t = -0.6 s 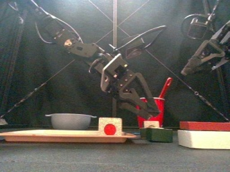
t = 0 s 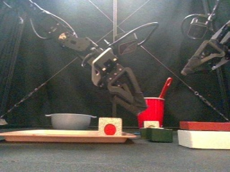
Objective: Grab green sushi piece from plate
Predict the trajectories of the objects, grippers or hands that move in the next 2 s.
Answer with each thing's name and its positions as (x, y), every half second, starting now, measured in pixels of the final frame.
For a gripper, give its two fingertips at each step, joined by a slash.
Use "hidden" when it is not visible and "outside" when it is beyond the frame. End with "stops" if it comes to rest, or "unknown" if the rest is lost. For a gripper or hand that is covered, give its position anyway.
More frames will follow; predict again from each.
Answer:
robot's left gripper: (142, 106)/(147, 102) (126, 104)/(126, 99) (115, 114)/(110, 110) (115, 124)/(111, 123) (120, 118)/(118, 116)

